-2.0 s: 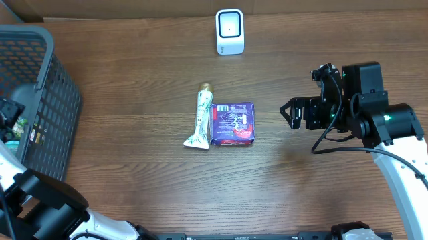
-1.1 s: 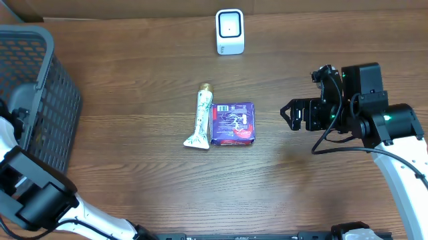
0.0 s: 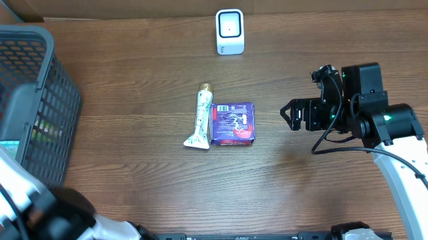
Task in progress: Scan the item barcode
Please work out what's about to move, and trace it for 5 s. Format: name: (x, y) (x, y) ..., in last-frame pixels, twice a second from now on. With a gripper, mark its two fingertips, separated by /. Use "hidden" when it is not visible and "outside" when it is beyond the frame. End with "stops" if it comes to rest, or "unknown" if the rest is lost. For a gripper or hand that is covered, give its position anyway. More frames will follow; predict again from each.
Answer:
green snack pouch: (44, 131) (47, 135) (47, 135) (47, 135) (46, 136) (30, 115) (63, 81) (151, 85) (166, 98) (180, 112) (183, 115)
robot's left gripper: outside outside/(5, 50) outside (24, 134)/(34, 114) (42, 133)/(43, 133) (16, 116)/(17, 115) (52, 47)/(53, 46) (177, 87)/(178, 87) (178, 107)/(195, 107) (170, 75)/(189, 74) outside/(16, 75)

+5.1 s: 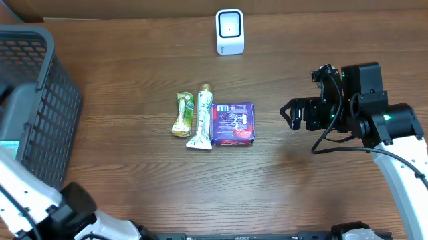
teal packet: (5, 160) (5, 160) (5, 160) hidden hidden hidden hidden (21, 93) (86, 69) (146, 100) (160, 114)
robot's left gripper: outside/(1, 95) outside outside/(21, 127) outside/(19, 138) outside/(16, 150) (7, 158)/(8, 157) (4, 134)/(4, 133) outside (103, 48)/(104, 48) (155, 92)/(155, 92) (158, 101)/(175, 94)

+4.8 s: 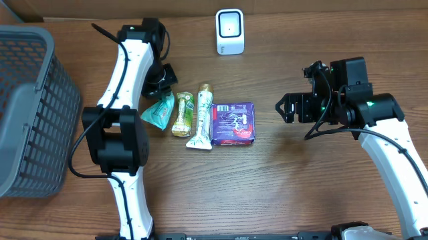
robot's left gripper: (163, 97)/(165, 97) (157, 98)/(174, 91) (115, 38)/(140, 29) (65, 80)/(88, 71) (89, 105)/(109, 99) (97, 116)/(141, 108) (112, 112)/(152, 105) (125, 114)/(161, 109) (133, 118)/(167, 115) (136, 111)/(168, 109) (117, 114)/(147, 107)
robot's right gripper: (278, 112)/(308, 107) (278, 111)/(308, 106) (278, 110)/(308, 106) (277, 107)/(308, 102) (277, 107)/(307, 101) (270, 102)/(298, 102) (259, 113)/(283, 118) stops

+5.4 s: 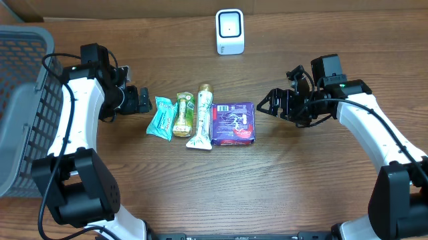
purple pack: (233, 123) (233, 123) (233, 123) (233, 123) (232, 122) (241, 101) (263, 72) (285, 14) (258, 10) (241, 21) (240, 20)
robot's right gripper: (258, 112)/(282, 117) (248, 117)/(269, 123) (241, 128)/(260, 134) (241, 128)/(258, 136) (245, 130)/(245, 130) (256, 110)/(257, 110) (276, 88)/(277, 88) (292, 3)/(292, 3) (261, 14)/(261, 14) (246, 23)/(246, 23) (249, 18)/(249, 17)

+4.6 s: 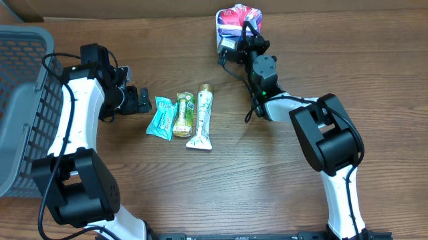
purple pack: (239, 23) (240, 19) (247, 9) (270, 4) (322, 48) (335, 86) (350, 97) (354, 104) (357, 106) stops
robot's right gripper: (247, 23)/(247, 23) (249, 17)/(249, 17) (258, 9)/(258, 9) outside (338, 66)/(338, 67) (344, 103)/(345, 104) (365, 109)/(365, 110) (361, 102)/(371, 118) (347, 69)/(369, 95) (226, 90)/(251, 94) (199, 119)/(220, 116)

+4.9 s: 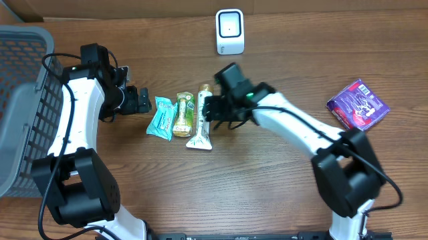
white tube with gold cap: (203, 118) (216, 115) (227, 114) (234, 115) (236, 115) (237, 114) (239, 109) (243, 85) (245, 67) (249, 47) (249, 9)
robot's right gripper: (205, 116)/(225, 115) (209, 120)/(227, 116) (240, 112)/(257, 110) (231, 107)/(261, 99) (230, 130)/(254, 124) (235, 134)/(240, 133) (242, 127)/(244, 127) (242, 100)/(243, 100) (243, 96)/(243, 95) (248, 67)/(250, 66) (259, 21)/(260, 20)

